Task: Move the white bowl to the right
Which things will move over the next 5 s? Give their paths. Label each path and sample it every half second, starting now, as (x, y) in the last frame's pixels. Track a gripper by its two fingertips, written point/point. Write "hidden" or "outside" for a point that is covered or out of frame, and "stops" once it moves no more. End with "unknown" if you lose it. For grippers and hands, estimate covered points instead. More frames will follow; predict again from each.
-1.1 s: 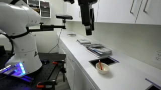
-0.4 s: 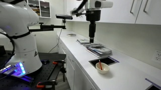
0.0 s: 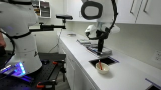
white bowl: (102, 68) (102, 68) (102, 68) (102, 68) (102, 68) (103, 68) (107, 68) (114, 70) (121, 74) (122, 78) (124, 79)
gripper: (99, 54)/(99, 48) (104, 67)/(104, 60) (105, 69)/(106, 62) (102, 74)/(102, 66) (103, 77)/(103, 68) (104, 75)/(104, 71) (105, 74)/(105, 73) (113, 75)/(113, 74) (119, 81)/(120, 80) (119, 84)/(120, 83) (121, 87)/(123, 81)

